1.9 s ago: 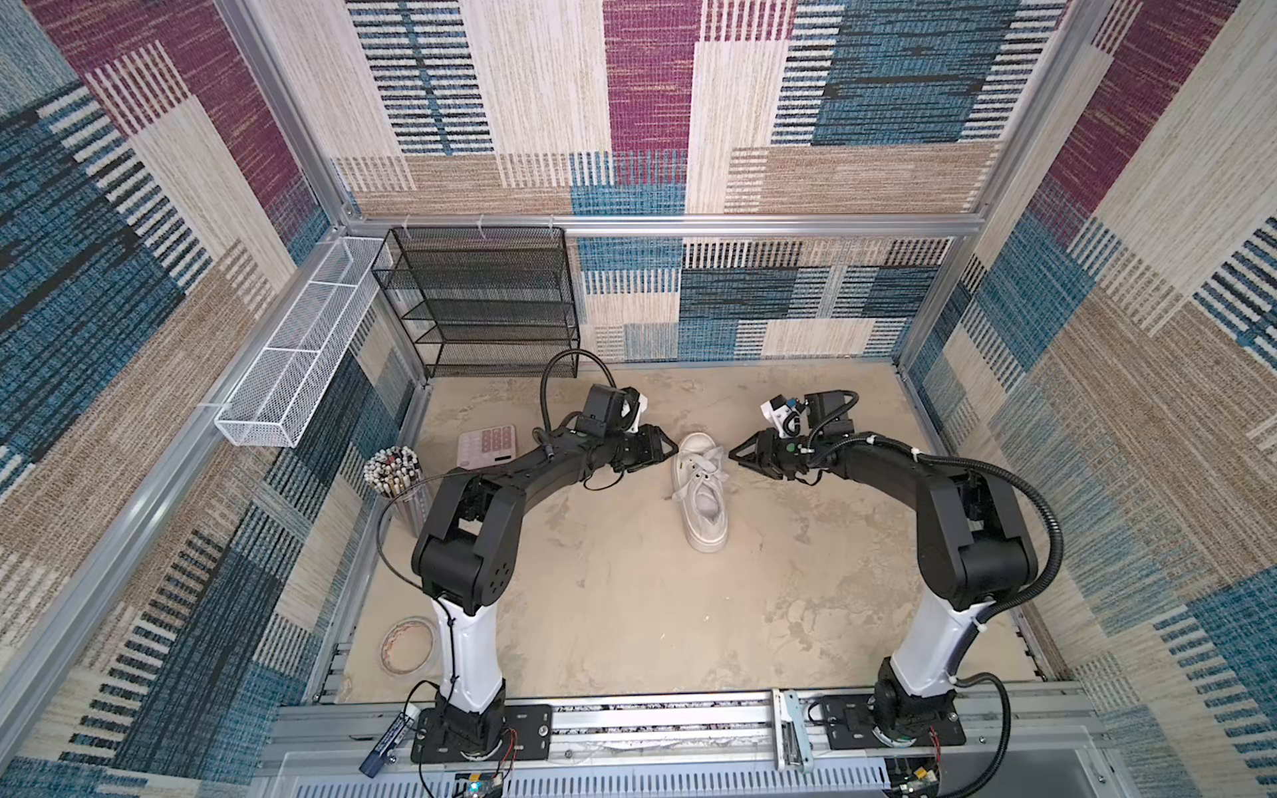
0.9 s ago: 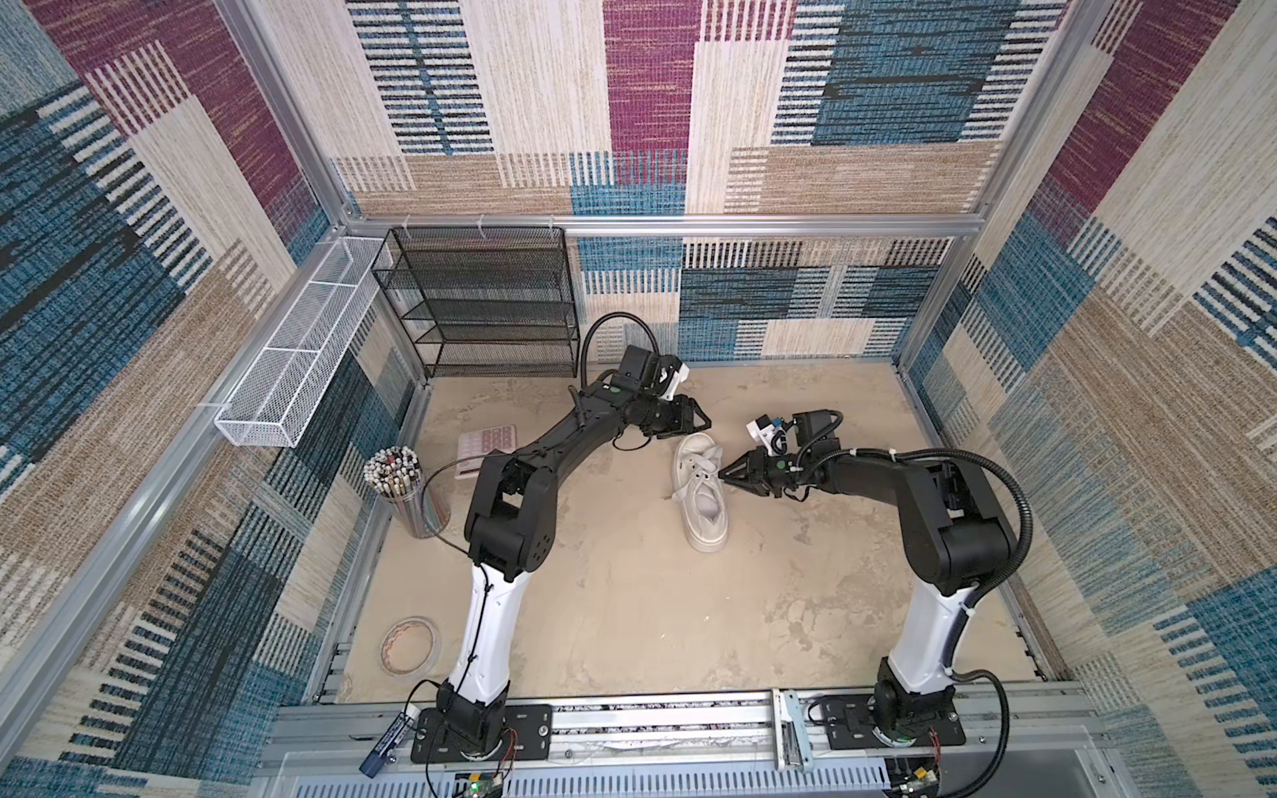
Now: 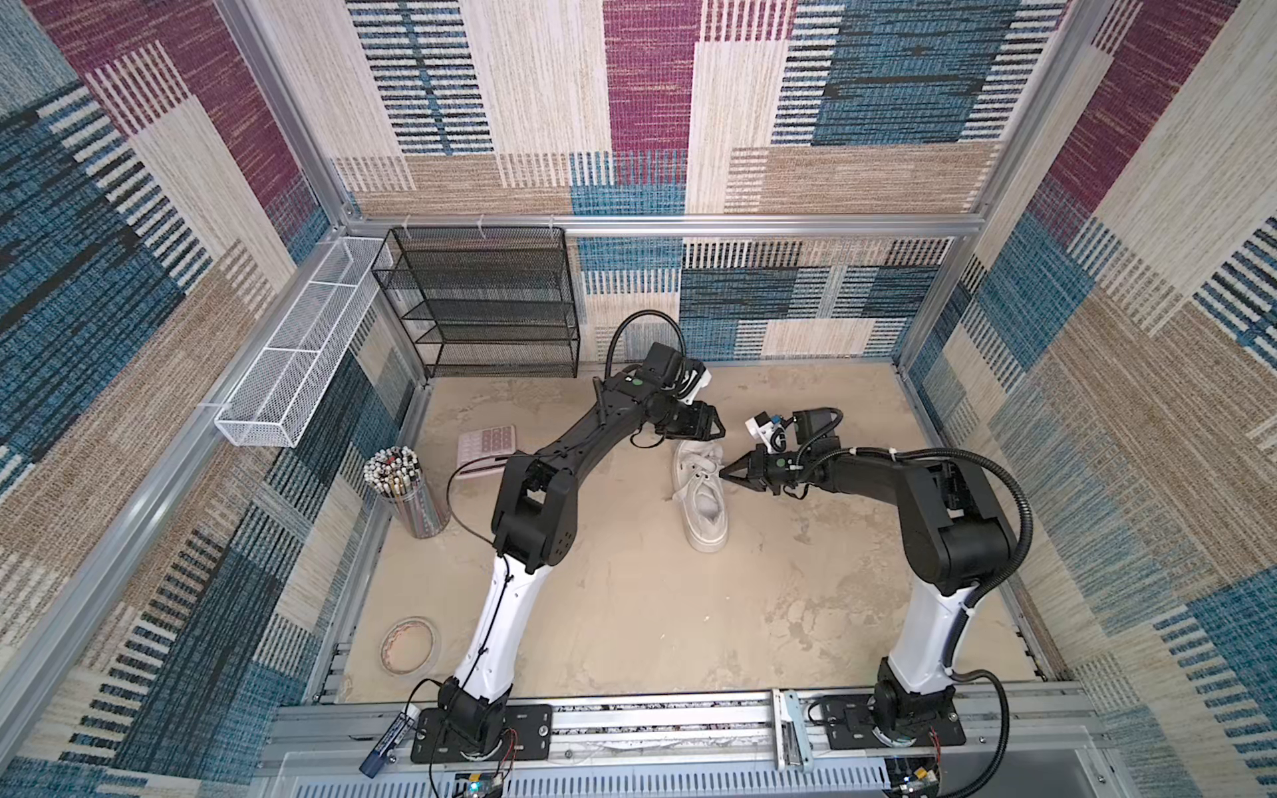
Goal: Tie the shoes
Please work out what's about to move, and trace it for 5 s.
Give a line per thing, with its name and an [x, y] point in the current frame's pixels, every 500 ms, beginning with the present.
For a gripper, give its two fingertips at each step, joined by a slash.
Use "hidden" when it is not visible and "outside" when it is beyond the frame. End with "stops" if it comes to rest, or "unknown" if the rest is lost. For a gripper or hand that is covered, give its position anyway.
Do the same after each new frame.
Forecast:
robot's left gripper: [700, 431]/[723, 433] [708, 445]/[729, 451] [702, 437]/[702, 438] [690, 434]/[691, 434] [689, 432]/[690, 432] [666, 428]/[685, 425] [671, 450]/[686, 448] [683, 455]/[693, 453] [689, 454]/[689, 454] [679, 456]/[688, 454] [677, 461]/[688, 458]
robot's right gripper: [720, 475]/[720, 475] [721, 476]/[721, 477] [722, 477]/[722, 477] [726, 483]/[726, 484] [729, 484]/[729, 485] [733, 472]/[741, 478] [715, 454]/[723, 458] [702, 455]/[708, 459] stops

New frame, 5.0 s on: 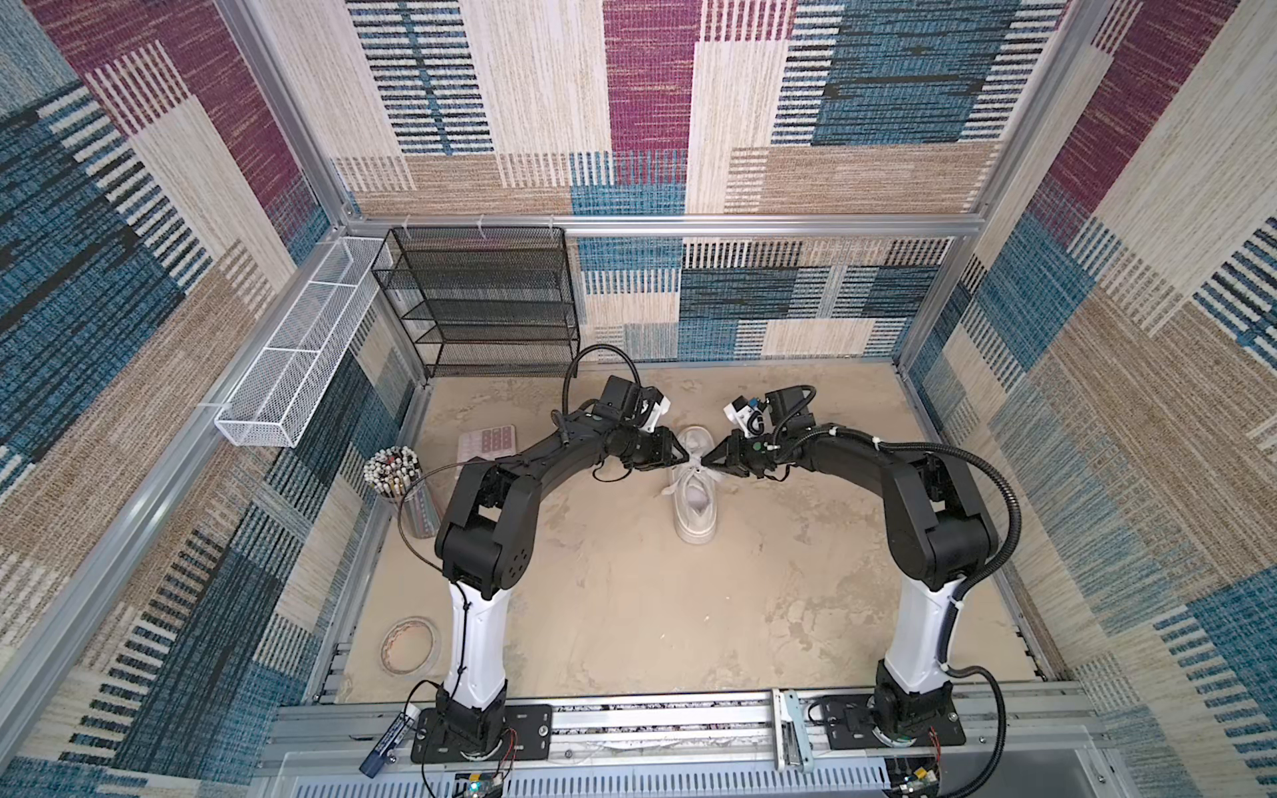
robot's left gripper: [677, 461]/[688, 458] [682, 460]/[682, 460] [672, 456]/[673, 456] [658, 457]/[658, 457] [644, 463]/[664, 460] [639, 489]/[663, 490] [654, 499]/[675, 501] [671, 481]/[679, 481] [667, 491]/[667, 491] [658, 510]/[658, 510] [645, 512]/[661, 513]

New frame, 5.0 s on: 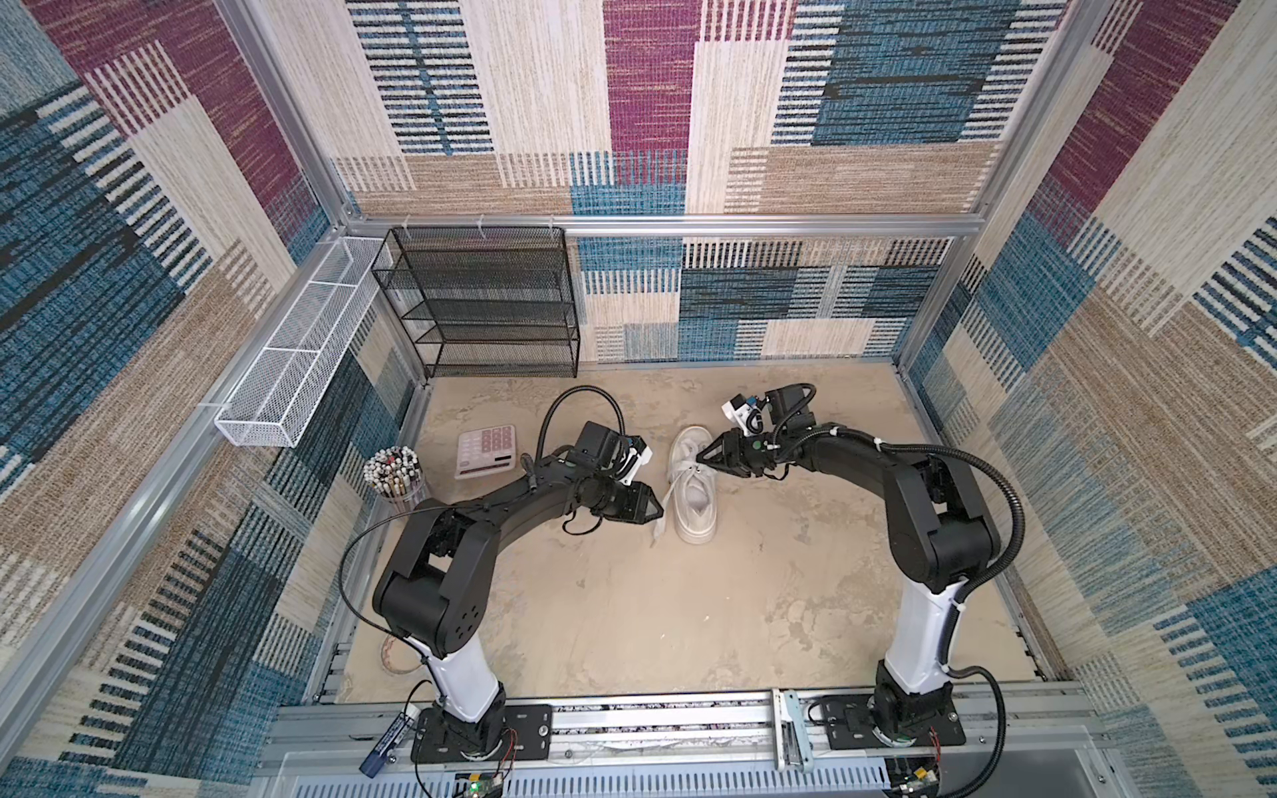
robot's left gripper: [645, 512]/[661, 513] [645, 459]/[668, 460] [675, 438]/[696, 438] [684, 444]/[691, 444] [681, 441]/[681, 441] [669, 438]/[669, 438] [647, 457]/[667, 454] [656, 504]/[672, 501] [670, 501]/[672, 501] [664, 489]/[664, 489] [658, 478]/[658, 478]
robot's right gripper: [697, 459]/[705, 465] [707, 446]/[716, 452] [710, 463]/[719, 469] [709, 466]/[712, 470] [714, 471]/[714, 471] [721, 480]/[722, 481] [729, 453]/[741, 459] [692, 421]/[704, 424] [678, 427]/[690, 431] [675, 433]/[685, 436] [682, 440]/[682, 440]

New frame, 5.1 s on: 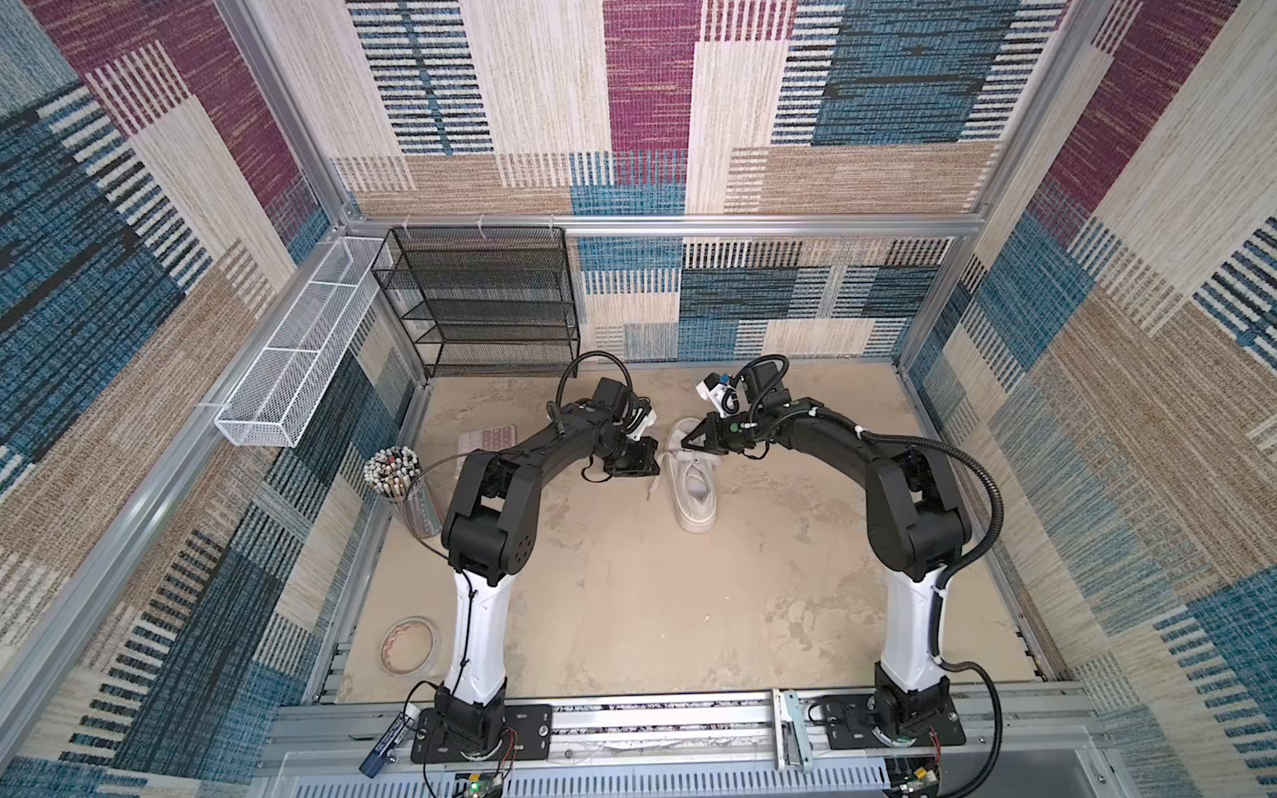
robot's left gripper: [659, 472]/[659, 472] [668, 435]/[668, 435] [697, 428]/[698, 428] [713, 418]/[725, 421] [699, 404]/[717, 407] [673, 435]/[694, 438] [658, 439]/[681, 441] [673, 440]/[679, 440] stops
robot's right gripper: [682, 444]/[683, 444] [683, 447]/[683, 447] [679, 448]/[687, 451] [729, 453]/[740, 458] [732, 446]/[743, 452] [717, 431]/[727, 438] [703, 433]/[711, 440] [708, 437]/[708, 437] [704, 424]/[713, 431] [701, 429]/[706, 432] [723, 421]/[723, 422]

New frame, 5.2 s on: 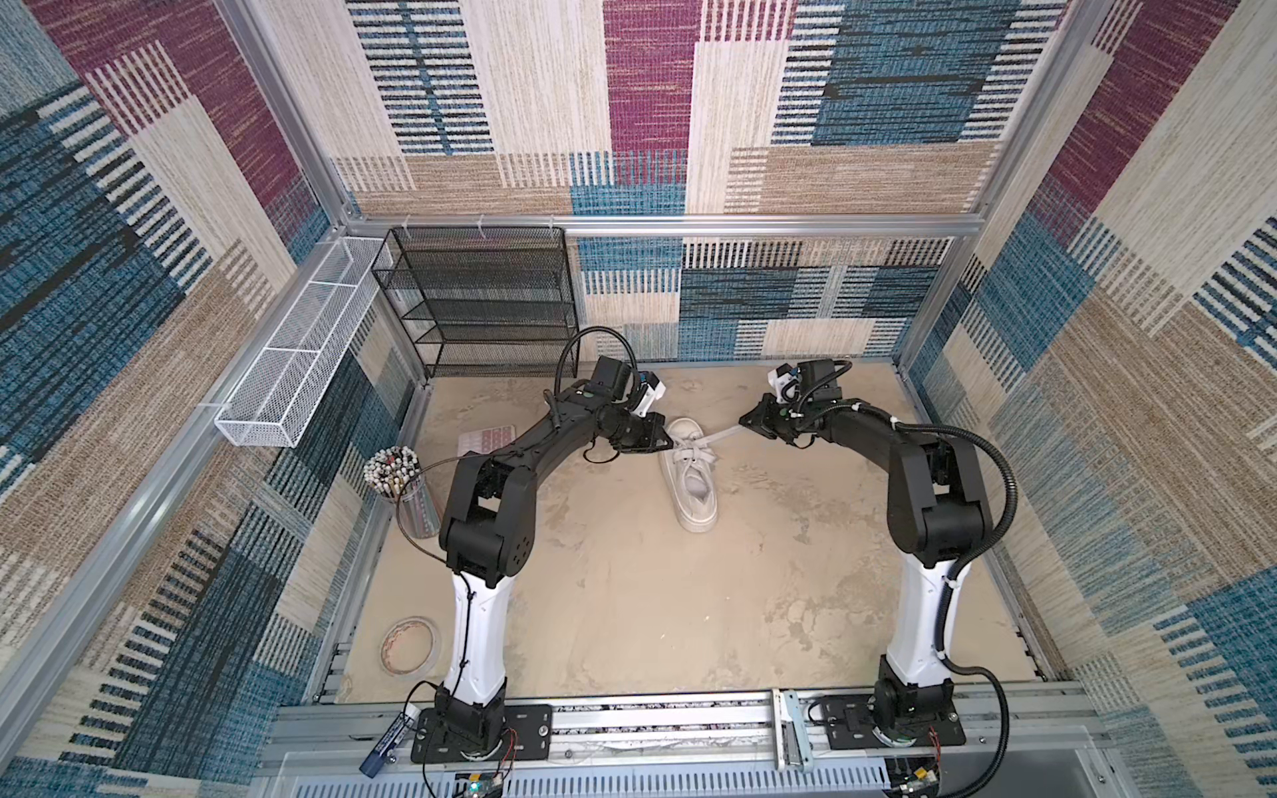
robot's left gripper: [671, 445]/[671, 445] [668, 447]/[668, 447] [669, 443]/[670, 443] [669, 443]/[669, 443] [666, 445]/[667, 445] [652, 448]/[652, 447] [650, 446]/[662, 444] [645, 443]/[659, 442] [662, 451]/[680, 449] [663, 455]/[681, 453] [672, 446]/[686, 445]
robot's right gripper: [741, 421]/[741, 421] [746, 421]/[751, 424] [728, 434]/[737, 441] [703, 444]/[711, 451] [710, 455]/[710, 455] [718, 455]/[718, 455] [719, 444]/[729, 452] [710, 439]/[720, 445] [697, 441]/[702, 444] stops

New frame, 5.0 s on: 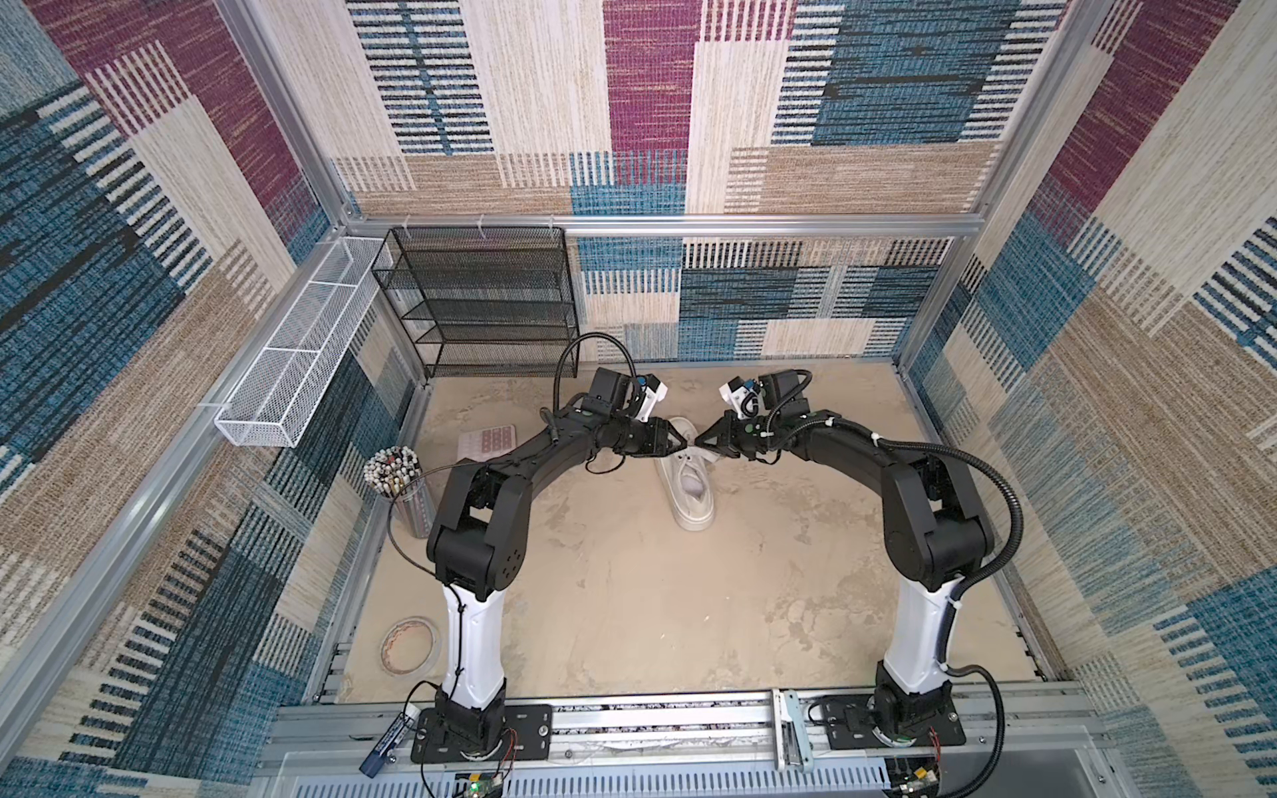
robot's left gripper: [672, 446]/[686, 445] [673, 452]/[688, 451] [678, 453]/[684, 453] [681, 455]/[682, 455] [675, 458]/[676, 458] [662, 466]/[662, 466] [654, 473]/[655, 473] [646, 472]/[663, 472] [637, 455]/[663, 455] [646, 429]/[670, 429] [648, 450]/[669, 448]

